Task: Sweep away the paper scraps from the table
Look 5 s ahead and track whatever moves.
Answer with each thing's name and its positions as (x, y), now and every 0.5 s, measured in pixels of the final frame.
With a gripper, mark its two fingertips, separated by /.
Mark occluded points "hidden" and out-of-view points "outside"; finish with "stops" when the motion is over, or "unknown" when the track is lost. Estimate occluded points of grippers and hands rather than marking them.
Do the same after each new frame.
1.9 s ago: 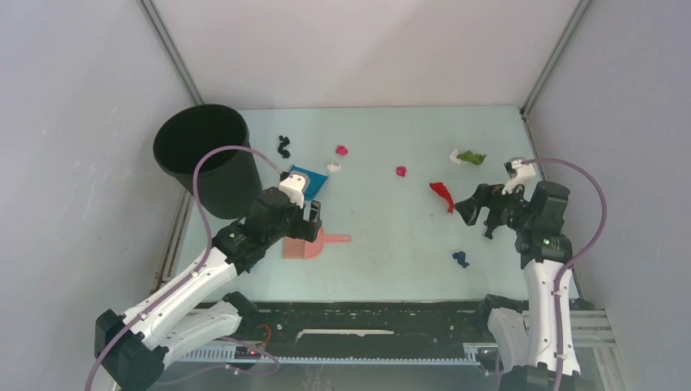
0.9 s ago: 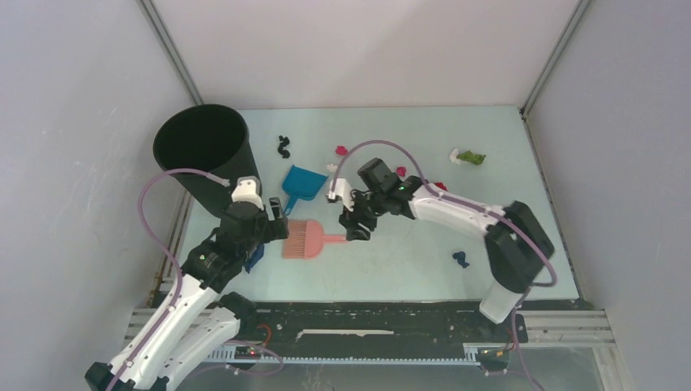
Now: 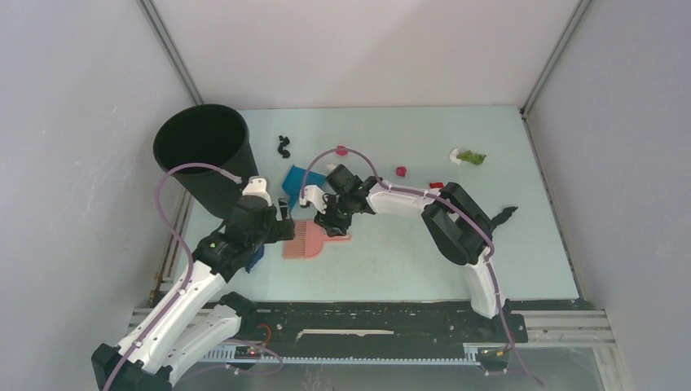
pink hand brush: (310, 239) (309, 240) (310, 240) (340, 244) (366, 241) (374, 239) (373, 238) (366, 238) (362, 235) (362, 238) (361, 262)
robot's left gripper: (264, 225)/(292, 222) (264, 224)/(292, 222) (263, 224)/(291, 222) (267, 226)/(295, 224) (317, 232)/(337, 231) (347, 245)/(360, 242) (370, 246)/(370, 246) (356, 251)/(356, 251) (352, 247)/(352, 247) (348, 247)/(354, 250) (331, 226)/(346, 240)
robot's right gripper: (329, 235)/(331, 223) (332, 243)/(334, 230) (335, 248)/(336, 235) (366, 252)/(366, 252) (395, 250)/(395, 250) (403, 250)/(403, 250) (402, 250)/(402, 250) (398, 259)/(400, 243) (394, 265)/(393, 258) (396, 263)/(396, 263) (397, 284)/(397, 284)

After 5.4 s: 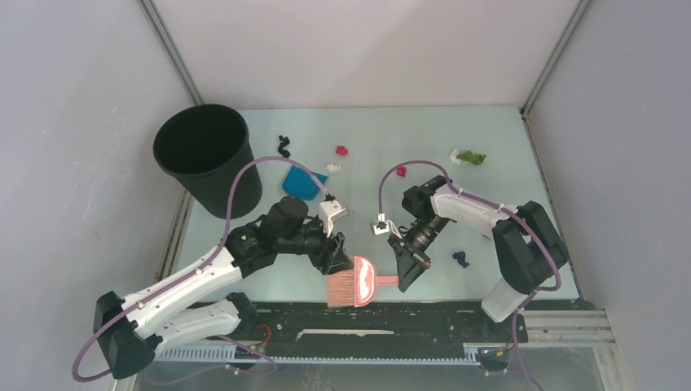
pink hand brush: (358, 282) (358, 281) (362, 275) (368, 270) (380, 267) (382, 266) (382, 266) (383, 267) (385, 268) (396, 251) (409, 232)
robot's left gripper: (344, 251)/(353, 265) (359, 265)/(359, 266) (359, 262)/(359, 262) (361, 251)/(361, 251) (373, 248)/(373, 248) (375, 248)/(375, 248) (376, 249)/(376, 249) (376, 250)/(376, 250) (378, 249)/(378, 249) (357, 219)/(373, 224) (272, 220)/(298, 222)
robot's right gripper: (400, 289)/(400, 289) (401, 287)/(401, 287) (413, 247)/(412, 238) (418, 238)/(419, 227) (412, 246)/(411, 239) (411, 252)/(410, 247) (411, 250)/(410, 246) (411, 250)/(409, 246) (410, 248)/(410, 247) (420, 235)/(420, 235) (434, 221)/(434, 221)

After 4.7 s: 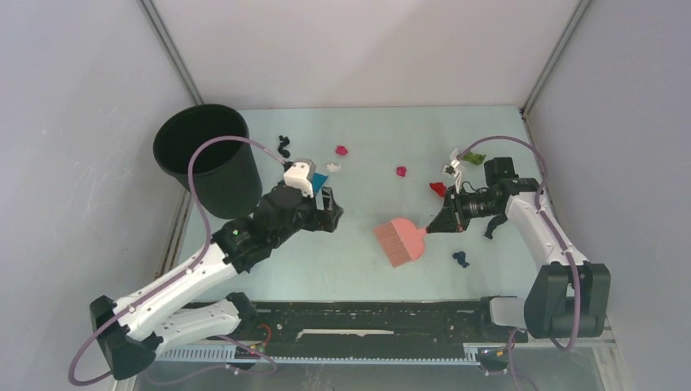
pink hand brush: (404, 240) (412, 227) (406, 232) (406, 233) (406, 232) (413, 224) (424, 218) (424, 217) (423, 218) (437, 217) (487, 223)
blue dustpan: (303, 185) (303, 185) (303, 185) (306, 185) (306, 186) (344, 211) (372, 258) (376, 262) (378, 263) (376, 256) (367, 235)
robot's left gripper: (314, 204)/(341, 209) (273, 217)/(297, 219) (276, 211)/(294, 213) (281, 211)/(293, 211) (291, 212)/(294, 212) (318, 243)/(321, 245) (337, 283)/(339, 285) (345, 283)/(355, 293) (347, 285)/(353, 291) (354, 266)/(358, 270) (344, 252)/(348, 255)
robot's right gripper: (427, 228)/(428, 228) (433, 219)/(434, 219) (427, 222)/(427, 222) (426, 224)/(426, 224) (427, 223)/(427, 222) (435, 217)/(436, 216) (445, 212)/(445, 212) (445, 211)/(445, 211) (444, 212)/(445, 212) (452, 210)/(453, 209) (504, 220)/(504, 220)

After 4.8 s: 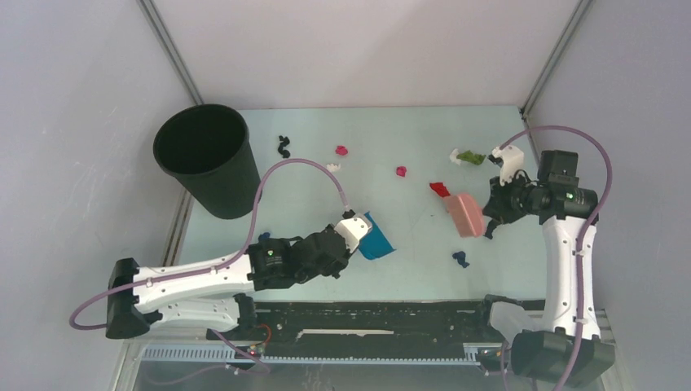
pink hand brush: (468, 214) (530, 243) (496, 253) (449, 241) (527, 212) (508, 206) (485, 201) (477, 188) (467, 180) (456, 174) (476, 190)
blue dustpan: (370, 239) (361, 227) (355, 235) (353, 232) (353, 233) (353, 234) (353, 235) (353, 236) stops
red paper scrap: (443, 194) (443, 194) (443, 194) (443, 194) (443, 194) (440, 194) (438, 194) (437, 194) (437, 194) (436, 198) (428, 208)
small dark blue paper scrap: (461, 258) (461, 258) (461, 258) (402, 250) (395, 254) stops
long black paper scrap: (499, 220) (499, 220) (499, 220) (499, 220) (499, 220) (480, 225) (461, 231) (455, 232) (455, 232) (455, 234) (457, 241)
green paper scrap: (472, 158) (472, 158) (472, 158) (472, 158) (472, 158) (472, 158) (472, 158) (469, 163) (463, 173) (454, 187) (443, 197)
white paper scrap: (455, 157) (455, 157) (455, 157) (455, 157) (455, 157) (455, 157) (455, 157) (451, 161) (446, 169) (437, 179) (428, 185)
robot's left gripper: (347, 249)/(350, 253) (333, 245)/(336, 248) (328, 252)/(331, 255) (326, 249)/(329, 252) (326, 249)/(330, 253) (328, 251)/(331, 254) stops
robot's right gripper: (486, 210)/(487, 210) (539, 236)/(540, 236) (502, 243)/(503, 243) (464, 225)/(465, 225) (542, 201)/(543, 201) (557, 209)/(558, 209) (487, 194)/(488, 194) (504, 147)/(505, 147) (477, 115)/(477, 114) (454, 166)/(454, 166) (480, 185)/(480, 185)

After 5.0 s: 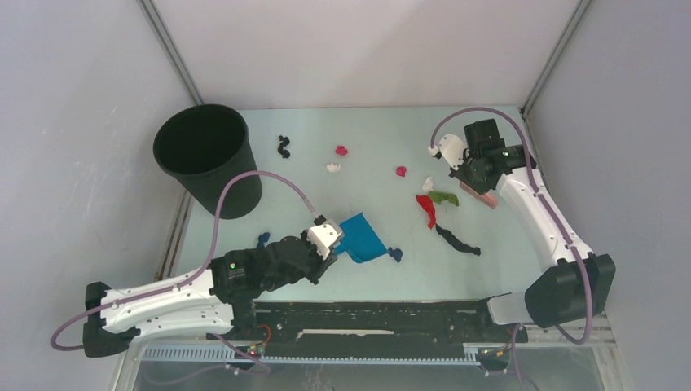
pink hand brush: (478, 191) (462, 191) (460, 196) (449, 179) (437, 162) (426, 150) (417, 170) (415, 184) (434, 179) (431, 183) (401, 207)
blue dustpan: (357, 240) (360, 243) (362, 254) (368, 262) (374, 270) (379, 276) (378, 275) (377, 271) (377, 264) (383, 259) (389, 257)
red paper scrap: (428, 208) (428, 208) (420, 211) (420, 211) (420, 211) (420, 211) (420, 211) (421, 217) (423, 228) (423, 228) (418, 235)
small dark blue paper scrap: (395, 254) (395, 254) (395, 254) (403, 242) (412, 230) (419, 219) (419, 219) (419, 226) (420, 238) (420, 238) (421, 244)
green paper scrap: (443, 198) (443, 198) (432, 203) (432, 203) (432, 203) (432, 203) (432, 203) (432, 207) (432, 214) stops
white paper scrap: (428, 185) (429, 185) (429, 186) (429, 186) (429, 186) (429, 186) (429, 186) (429, 186) hidden (419, 192) (394, 214)
magenta paper scrap: (401, 171) (401, 171) (401, 171) (401, 171) (401, 171) (400, 173) (396, 187) (392, 206) (390, 226) stops
robot's left gripper: (333, 253)/(336, 256) (334, 255)/(337, 258) (337, 263)/(340, 266) (345, 275)/(348, 278) (347, 288)/(350, 291) (358, 286)/(361, 289) (357, 284)/(360, 287) (353, 283)/(356, 285) (354, 274)/(357, 276) (363, 268)/(367, 270) (365, 270)/(368, 272)
robot's right gripper: (479, 185)/(480, 184) (458, 183)/(459, 183) (469, 193)/(469, 192) (409, 226)/(410, 226) (419, 217)/(419, 217) (439, 141)/(439, 140) (416, 150)/(417, 149) (407, 196)/(407, 196) (453, 153)/(454, 153) (432, 170)/(433, 169) (400, 199)/(400, 199)

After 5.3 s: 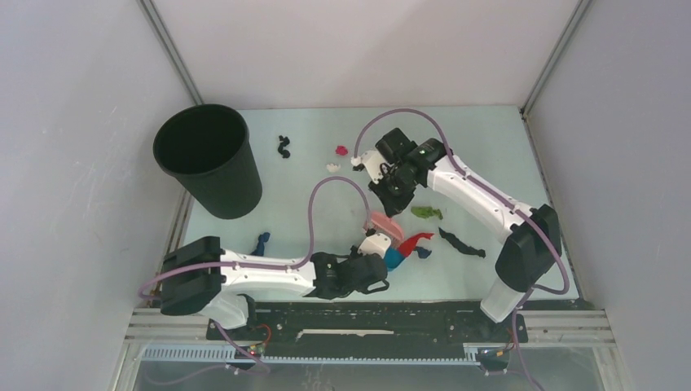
pink hand brush: (385, 225) (430, 179) (427, 204) (411, 229) (416, 219) (418, 229) (420, 240) (421, 249) (434, 216) (445, 191) (443, 212)
blue dustpan: (389, 256) (383, 261) (387, 271) (393, 257) (389, 253) (398, 260) (406, 266) (411, 273) (417, 265) (421, 258) (421, 259)
red paper scrap: (412, 243) (415, 247) (415, 250) (419, 263) (417, 262) (416, 268) (414, 274) (410, 281) (415, 275) (419, 270) (419, 270)
green paper scrap: (426, 212) (422, 211) (415, 216) (391, 231) (393, 231) (398, 232) (402, 233) (407, 233) (406, 237) (403, 242) (394, 247)
white paper scrap: (378, 232) (379, 237) (385, 242) hidden hidden hidden hidden hidden hidden (411, 242) (411, 243)
magenta paper scrap: hidden (380, 254) (384, 264) hidden (392, 256) hidden hidden hidden hidden (418, 278) (417, 279)
robot's left gripper: (365, 270)/(368, 273) (357, 274)/(361, 277) (361, 283)/(364, 286) (376, 272)/(379, 275) (367, 272)/(370, 274) (356, 283)/(360, 286) (370, 294)/(372, 297) (378, 291)/(381, 294) (381, 287)/(384, 290) (390, 280)/(392, 284) (386, 279)/(389, 282)
robot's right gripper: (391, 213)/(391, 213) (434, 169)/(435, 169) (425, 195)/(425, 194) (416, 218)/(416, 218) (431, 203)/(432, 202) (450, 211)/(451, 211) (445, 231)/(445, 230) (436, 235)/(436, 234) (441, 207)/(442, 206) (467, 184)/(467, 184) (464, 209)/(464, 209)

